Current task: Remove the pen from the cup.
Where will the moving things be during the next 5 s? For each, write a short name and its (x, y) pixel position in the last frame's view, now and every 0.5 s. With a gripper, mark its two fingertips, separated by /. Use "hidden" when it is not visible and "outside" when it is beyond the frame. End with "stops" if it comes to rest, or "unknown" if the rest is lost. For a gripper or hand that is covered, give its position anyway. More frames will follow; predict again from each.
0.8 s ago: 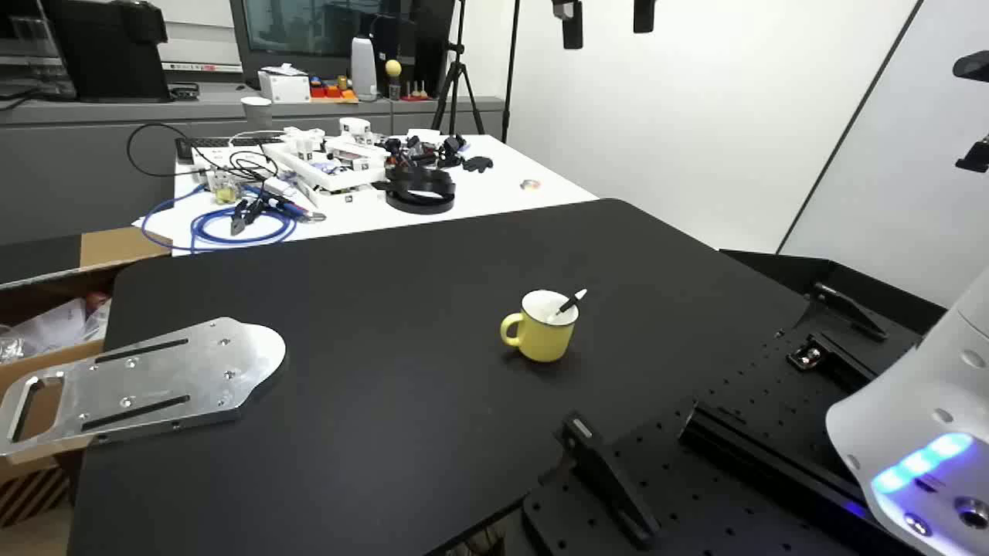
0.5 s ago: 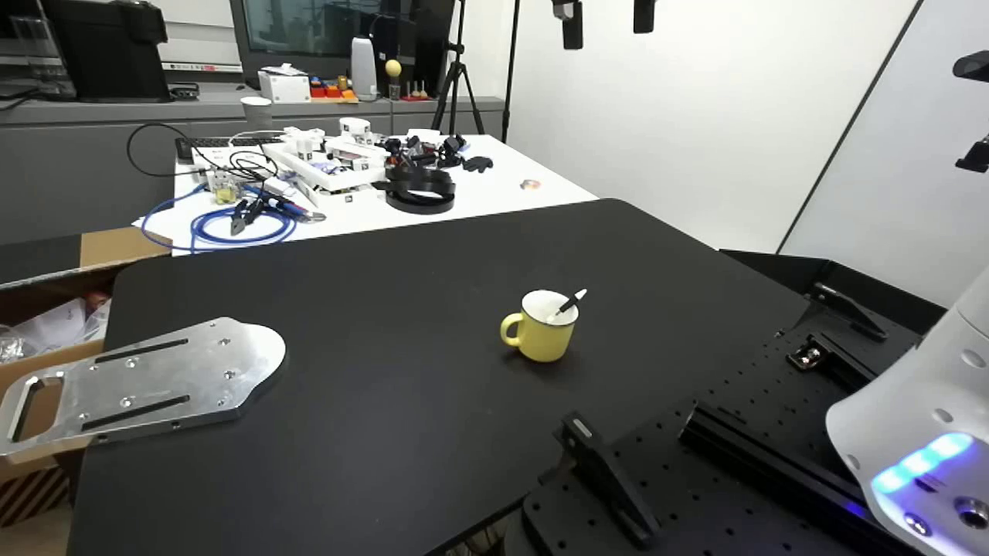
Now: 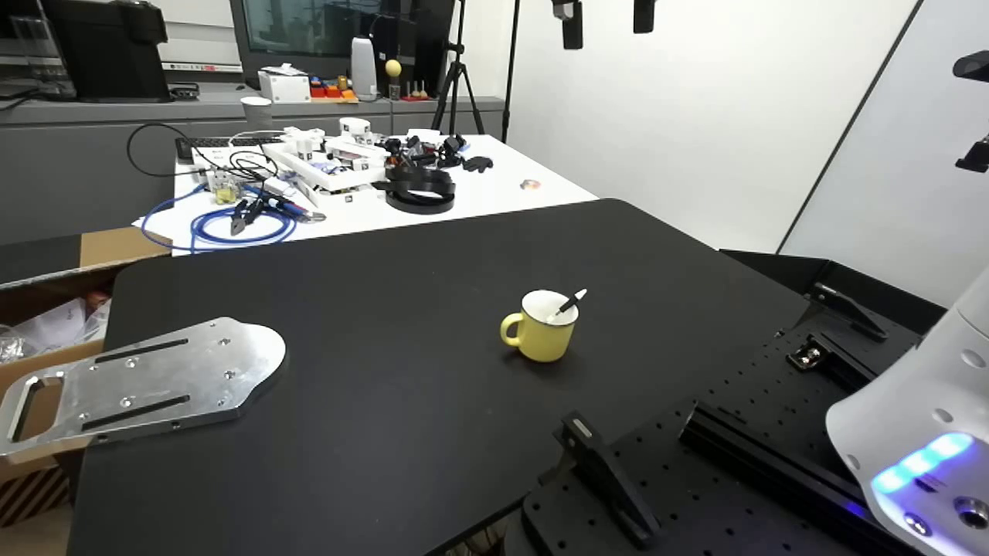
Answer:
gripper: (637, 31)/(573, 46) (626, 47)/(593, 68) (616, 105)/(616, 123) (610, 159)/(618, 178) (608, 157)/(615, 176) (601, 188)/(612, 208) (590, 231)/(603, 253) (581, 262)/(595, 286) (575, 269)/(586, 294) (574, 286)/(582, 304) (584, 297)/(586, 301)

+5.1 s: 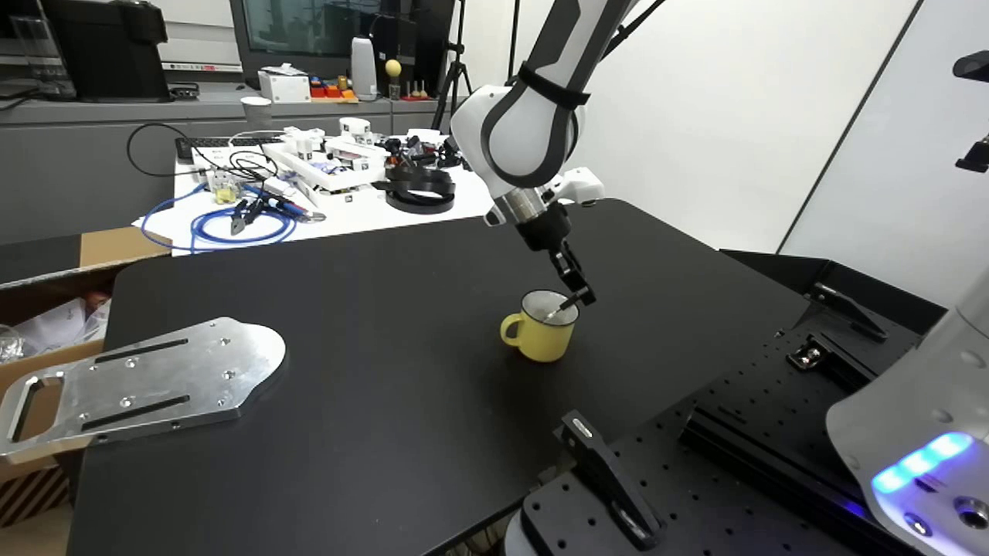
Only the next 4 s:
black and white pen: (562, 309) (562, 271) (561, 233) (547, 226) (528, 229) (525, 247) (531, 261) (531, 268) (530, 276)
gripper: (587, 297)/(588, 300) (586, 276)/(587, 279) (585, 212)/(585, 214) (579, 194)/(579, 196) (550, 224)/(547, 227) (542, 242)/(539, 244) (555, 282)/(552, 285) (563, 280)/(549, 291) (558, 244)/(530, 265)

